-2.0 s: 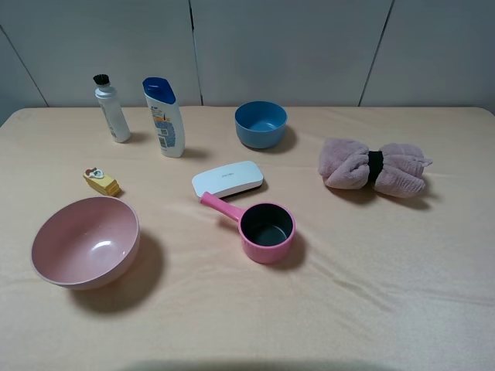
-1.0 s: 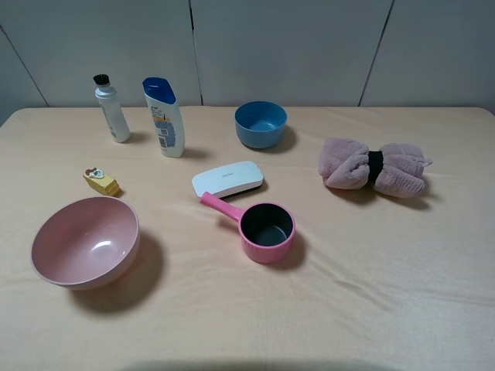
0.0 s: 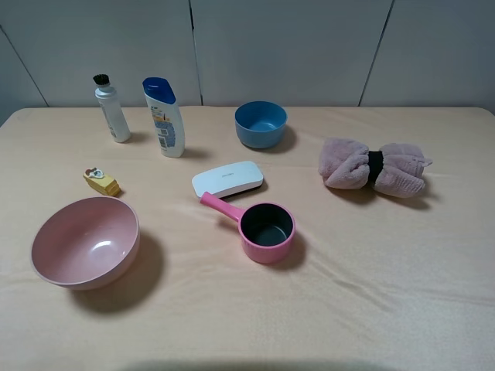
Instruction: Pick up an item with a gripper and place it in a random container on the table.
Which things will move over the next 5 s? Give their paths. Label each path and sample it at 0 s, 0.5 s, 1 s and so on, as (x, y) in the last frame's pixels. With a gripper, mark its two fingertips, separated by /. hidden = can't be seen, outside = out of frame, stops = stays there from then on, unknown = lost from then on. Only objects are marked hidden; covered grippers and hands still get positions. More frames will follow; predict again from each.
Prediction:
black robot gripper: outside outside (0, 172)/(20, 142) (0, 172)/(45, 145) (13, 173)/(77, 150) (41, 172)/(104, 152) (63, 179)/(120, 159) (78, 188)/(130, 168) (85, 195)/(131, 178) (96, 196)/(127, 184) (103, 194)/(121, 186)

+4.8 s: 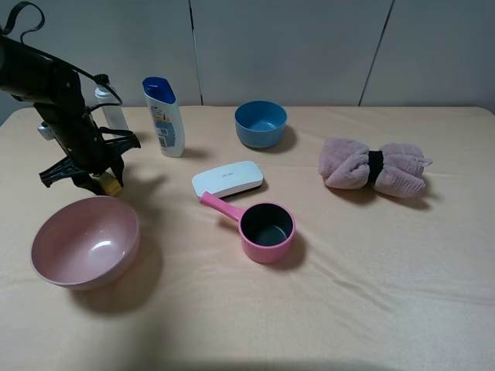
yellow toy cake slice: (105, 182) (105, 181) (102, 179) (86, 165) (70, 151) (71, 154) (67, 189) (73, 221) (90, 233) (92, 242) (94, 253)
black robot gripper: (103, 195)/(122, 186) (103, 193)/(120, 185) (101, 191)/(116, 183) (85, 177)/(101, 171) (66, 160)/(87, 158) (60, 158)/(84, 164) (55, 193)/(79, 201) (60, 224)/(84, 233) (77, 236)/(100, 243) (71, 237)/(111, 247) (56, 230)/(126, 244)

